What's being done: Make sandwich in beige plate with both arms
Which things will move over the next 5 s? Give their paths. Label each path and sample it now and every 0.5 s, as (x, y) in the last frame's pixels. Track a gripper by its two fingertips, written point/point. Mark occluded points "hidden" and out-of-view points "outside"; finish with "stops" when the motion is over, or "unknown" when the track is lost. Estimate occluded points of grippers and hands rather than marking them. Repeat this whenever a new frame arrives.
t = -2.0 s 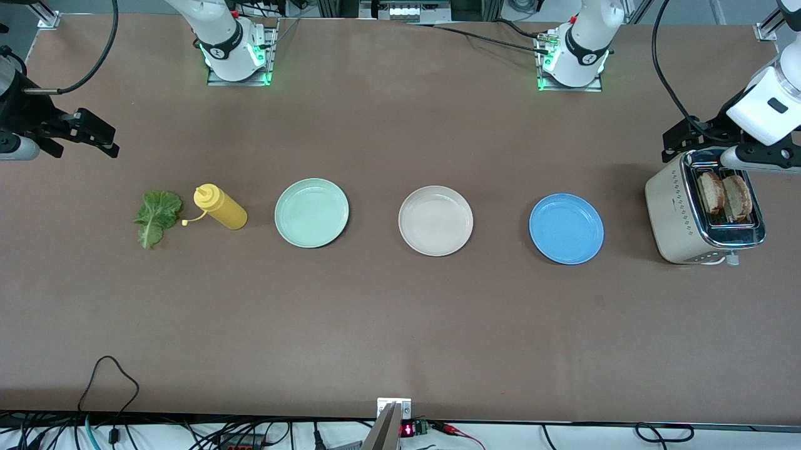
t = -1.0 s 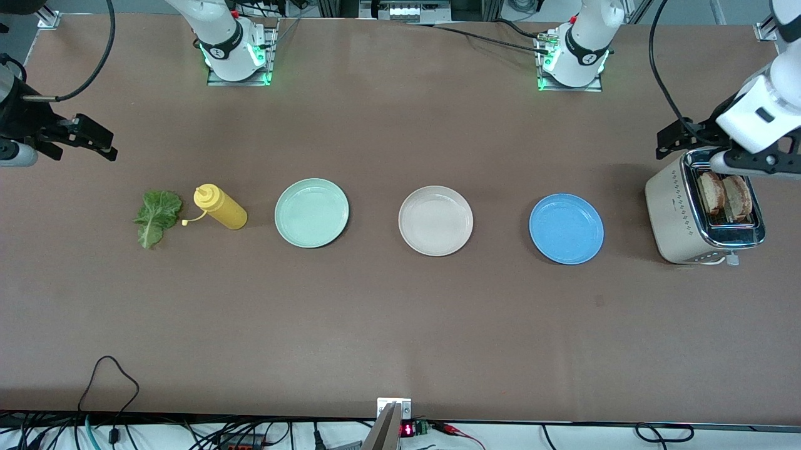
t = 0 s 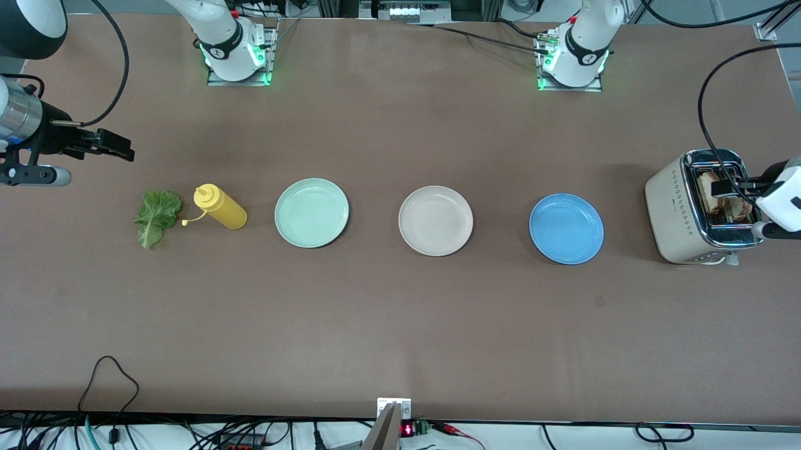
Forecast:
bread slice: (711, 194) (711, 194) (711, 194) (711, 194) (708, 190) (702, 181) (673, 174) (540, 171) (476, 207) (445, 218) (441, 220)
robot's left gripper: (715, 192)/(765, 192) (706, 205)/(753, 208) (697, 198)/(740, 200) (709, 193)/(723, 194) (714, 188)/(717, 188) (736, 175)/(740, 175) (690, 163)/(694, 164) (552, 169)/(554, 169) (488, 208)/(491, 208) (459, 217)/(461, 218) (445, 216)/(446, 217)
robot's right gripper: (84, 155)/(130, 157) (83, 155)/(129, 157) (83, 155)/(128, 157) (83, 156)/(129, 157) (83, 156)/(129, 157) (82, 156)/(128, 157) (82, 156)/(128, 157) (84, 161)/(130, 154) (97, 184)/(130, 160) (121, 216)/(137, 181) (157, 236)/(165, 200)

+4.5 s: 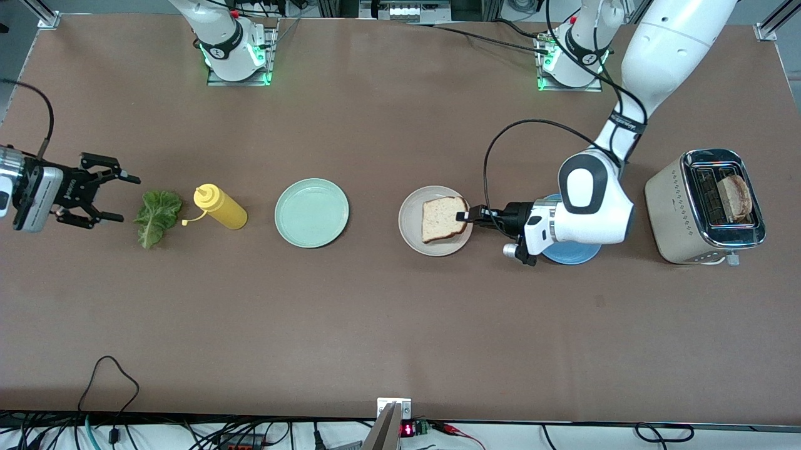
yellow mustard bottle: (222, 207) (222, 207) (222, 207) (222, 207) (222, 207) (228, 210) (231, 211) (231, 211) (230, 213) (235, 223) (247, 239)
robot's left gripper: (458, 217)/(460, 218) (445, 216)/(446, 217) (447, 214)/(455, 222) (474, 202)/(491, 220) (517, 195)/(541, 216) (580, 190)/(615, 209) (639, 163)/(688, 173) (667, 148)/(715, 154) (658, 146)/(708, 152) stops
robot's right gripper: (123, 217)/(139, 183) (159, 236)/(167, 200) (187, 238)/(192, 204) (203, 235)/(206, 202) (209, 233)/(211, 201) (220, 236)/(223, 203) (232, 231)/(232, 198) (236, 228)/(236, 195) (245, 227)/(245, 200) (238, 232)/(239, 217) (254, 254)/(256, 237)

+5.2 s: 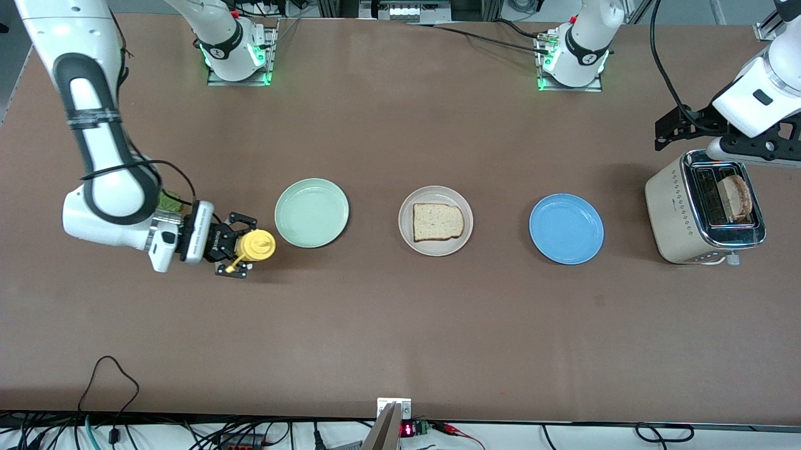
yellow mustard bottle: (255, 246) (291, 241) (325, 235) (347, 228) (370, 220) (382, 216) (385, 217) (367, 225) (333, 231) (305, 234) (253, 234)
robot's right gripper: (266, 260)/(269, 245) (291, 260)/(294, 245) (320, 250)/(325, 236) (351, 241)/(355, 227) (369, 233)/(371, 221) (377, 229)/(378, 218) (379, 232)/(380, 222) (358, 242)/(362, 230) (324, 244)/(329, 229) (289, 246)/(294, 230) (255, 248)/(258, 231)

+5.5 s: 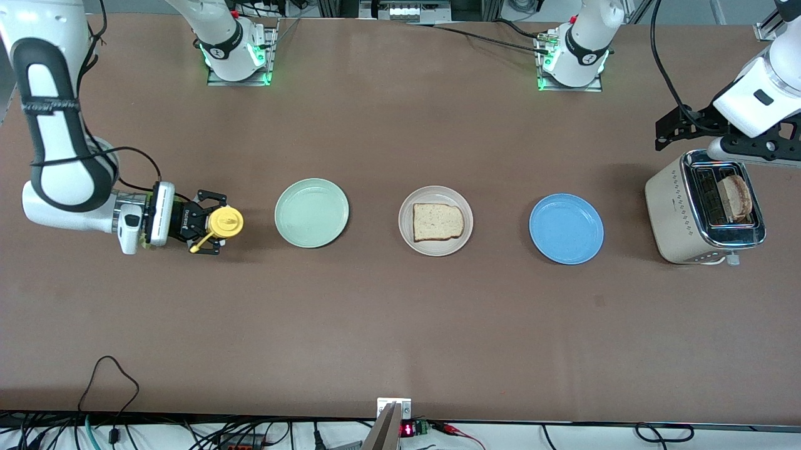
robot's right gripper: (240, 235)/(242, 220) (243, 229)/(245, 214) (242, 222)/(243, 208) (238, 226)/(241, 202) (213, 229)/(217, 196) (181, 223)/(181, 189) (124, 225)/(132, 190) (92, 227)/(119, 201) (102, 231)/(136, 221) (123, 236)/(155, 231) (133, 237)/(149, 234)

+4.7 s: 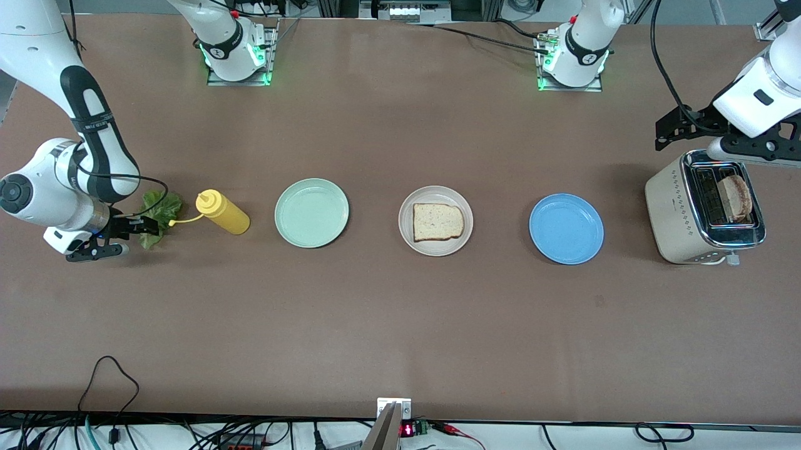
green lettuce leaf: (158, 216) (154, 218) (157, 220) (161, 221) (165, 222) (259, 226) (354, 236) (411, 237) (431, 231) stops
robot's right gripper: (125, 236)/(154, 232) (139, 237)/(144, 236) (124, 237)/(125, 237) (102, 232)/(103, 231) (158, 228)/(158, 226) (277, 218)/(277, 216) (371, 231)/(371, 229) (421, 242)/(421, 241) (446, 231)/(446, 230) (444, 233)/(446, 228) (417, 246)/(433, 220)

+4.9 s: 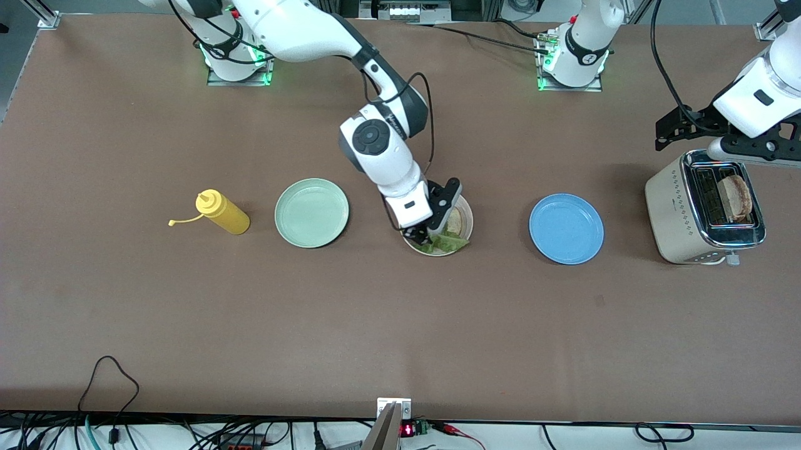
bread slice: (736, 198) (736, 198) (736, 198) (736, 198) (736, 198) (736, 198) (722, 195) (687, 188) (652, 182) (591, 187) (502, 215)
robot's left gripper: (659, 147)/(709, 152) (657, 148)/(707, 153) (689, 171)/(735, 169) (734, 202)/(782, 201) (728, 205)/(770, 208) (728, 189)/(745, 191) (736, 190)/(740, 190) (763, 174)/(768, 175) (735, 156)/(740, 158) (601, 167)/(605, 169) (521, 201)/(524, 203)
robot's right gripper: (429, 243)/(440, 222) (366, 236)/(398, 209) (268, 236)/(309, 220) (217, 241)/(258, 232) (178, 245)/(221, 240) (121, 239)/(166, 236) (78, 196)/(126, 196) (82, 169)/(130, 170) (77, 169)/(126, 170) stops

